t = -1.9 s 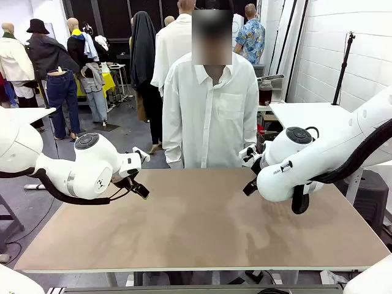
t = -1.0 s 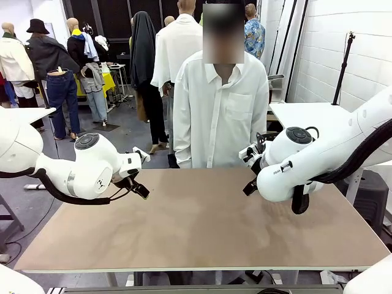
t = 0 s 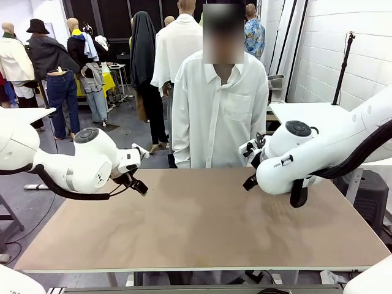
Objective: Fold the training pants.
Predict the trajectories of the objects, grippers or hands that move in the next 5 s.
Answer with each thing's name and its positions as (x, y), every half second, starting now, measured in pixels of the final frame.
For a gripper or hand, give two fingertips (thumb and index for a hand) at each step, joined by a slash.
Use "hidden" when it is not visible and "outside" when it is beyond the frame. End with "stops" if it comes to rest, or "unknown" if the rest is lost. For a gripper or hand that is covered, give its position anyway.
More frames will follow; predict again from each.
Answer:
grey training pants: hidden hidden (284, 160) (284, 160) (284, 160) (284, 160) (284, 161) (284, 161) (286, 152) (262, 132) (222, 108)
left gripper: (146, 195)/(129, 178) (143, 179)/(126, 161) (141, 162)/(124, 145) (140, 154)/(122, 135) (137, 145)/(119, 126) (137, 138)/(118, 120) stops
right gripper: (244, 189)/(262, 173) (247, 172)/(264, 156) (250, 154)/(267, 138) (255, 143)/(272, 126) (258, 135)/(276, 118) stops
hand on the left: outside outside outside outside (219, 142)/(216, 154) (247, 119)/(247, 128) (278, 145)/(280, 152) (290, 160)/(292, 166) (288, 132)/(291, 138) (259, 86)/(261, 89) (212, 41)/(213, 40)
hand on the right: outside outside outside outside (247, 172)/(250, 178) (247, 172)/(250, 178) (247, 170)/(250, 176) (247, 168)/(250, 175) (248, 168)/(252, 175) (246, 156)/(248, 164) (241, 135)/(241, 146)

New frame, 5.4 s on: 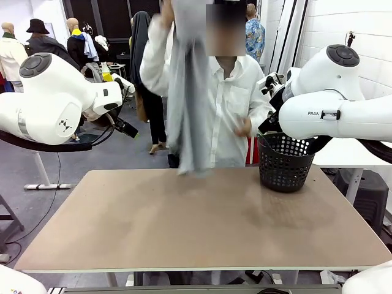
grey training pants: (190, 89) (195, 116) (205, 134) (208, 135) (210, 164) (203, 129) (197, 97) (201, 103) (207, 125) (211, 133) (215, 130)
hand on the left: (175, 5)/(175, 1) (193, 54)/(193, 55) (205, 95)/(207, 100) (190, 112)/(194, 119) (184, 124)/(183, 133) (167, 72)/(167, 81) (154, 27)/(155, 38) (154, 32)/(152, 39) (165, 50)/(165, 55) (192, 57)/(194, 67) (204, 63)/(203, 73)
hand on the right: (238, 119)/(235, 132) (222, 101)/(218, 110) (219, 81)/(216, 88) (235, 86)/(230, 89) (238, 119)/(233, 125) (238, 67)/(233, 74) (238, 20)/(232, 29) (240, 26)/(236, 35) (236, 50)/(231, 62) (221, 61)/(215, 74) (216, 62)/(210, 70)

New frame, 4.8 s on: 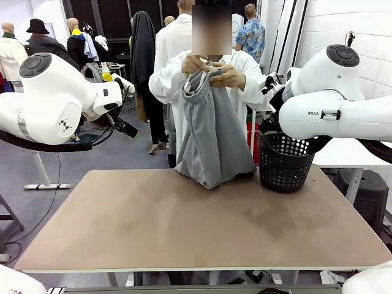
grey training pants: (213, 134) (218, 125) (219, 121) (219, 118) (216, 114) (212, 106) (207, 90) (204, 85) (205, 89) (208, 104) (210, 110)
hand on the left: (206, 59)/(208, 69) (200, 69)/(195, 78) (198, 66)/(201, 74) (198, 65)/(197, 73) (198, 56)/(199, 66) (205, 30)/(206, 40) (207, 4)/(209, 12) (204, 0)/(206, 4) (206, 1)/(208, 9) (205, 27)/(205, 37) (198, 41)/(198, 53)
hand on the right: (212, 64)/(207, 73) (222, 59)/(216, 67) (225, 61)/(218, 68) (228, 60)/(220, 67) (224, 48)/(217, 56) (223, 54)/(219, 63) (229, 125)/(233, 136) (230, 144)/(235, 152) (235, 122)/(235, 134) (230, 55)/(224, 65) (231, 46)/(225, 55)

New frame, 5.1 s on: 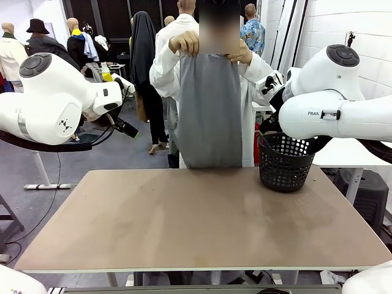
grey training pants: (210, 110) (204, 106) (198, 98) (196, 92) (194, 95) (192, 100) (191, 106) (193, 116) (197, 134) (198, 137) (200, 139)
hand on the left: (197, 43)/(196, 55) (197, 36)/(198, 46) (196, 22)/(198, 33) (194, 12)/(196, 23) (190, 16)/(192, 28) (188, 26)/(190, 38) (190, 37)/(192, 48) (197, 54)/(198, 65) (201, 83)/(203, 95) (204, 87)/(205, 99) (207, 92)/(208, 103)
hand on the right: (231, 47)/(225, 56) (223, 62)/(217, 70) (222, 91)/(217, 101) (232, 158)/(228, 169) (231, 156)/(226, 166) (231, 154)/(228, 164) (237, 156)/(237, 164) (251, 162)/(254, 167) stops

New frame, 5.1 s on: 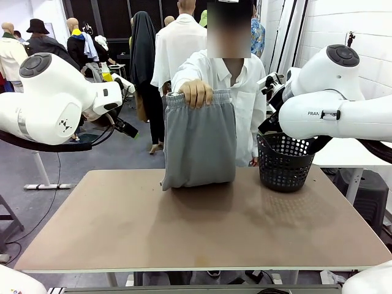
left gripper: (137, 137)/(118, 119) (136, 140)/(120, 122) (133, 146)/(123, 127) (128, 151)/(125, 130) (128, 153)/(127, 132) (134, 155)/(134, 134) (144, 156)/(145, 135) (156, 148)/(154, 128) (161, 145)/(157, 125) (164, 143)/(159, 123) (166, 138)/(162, 118)
right gripper: (259, 134)/(277, 116) (260, 135)/(275, 116) (264, 137)/(272, 117) (269, 139)/(270, 118) (269, 143)/(267, 121) (264, 144)/(262, 122) (257, 144)/(255, 124) (247, 139)/(246, 121) (246, 141)/(244, 123) (244, 139)/(243, 122) (241, 136)/(240, 119)
hand on the right: (251, 162)/(255, 167) (250, 162)/(253, 167) (249, 163)/(253, 167) (248, 164)/(252, 168) (246, 166)/(249, 172) stops

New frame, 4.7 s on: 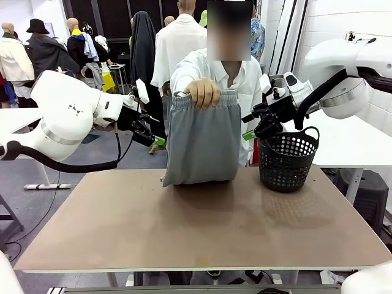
left gripper: (164, 143)/(159, 123) (167, 135)/(164, 115) (174, 134)/(170, 116) (179, 135)/(175, 118) (183, 132)/(178, 117) (185, 132)/(179, 117) (186, 131)/(180, 116) (191, 130)/(185, 115) (197, 129)/(190, 114) (198, 123)/(192, 110) (202, 124)/(195, 110)
right gripper: (243, 137)/(242, 120) (239, 136)/(239, 119) (238, 134)/(238, 118) (236, 135)/(236, 117) (233, 135)/(234, 117) (233, 134)/(234, 117) (232, 132)/(233, 115) (230, 130)/(231, 114) (227, 129)/(228, 113) (223, 127)/(225, 112) (221, 123)/(223, 110)

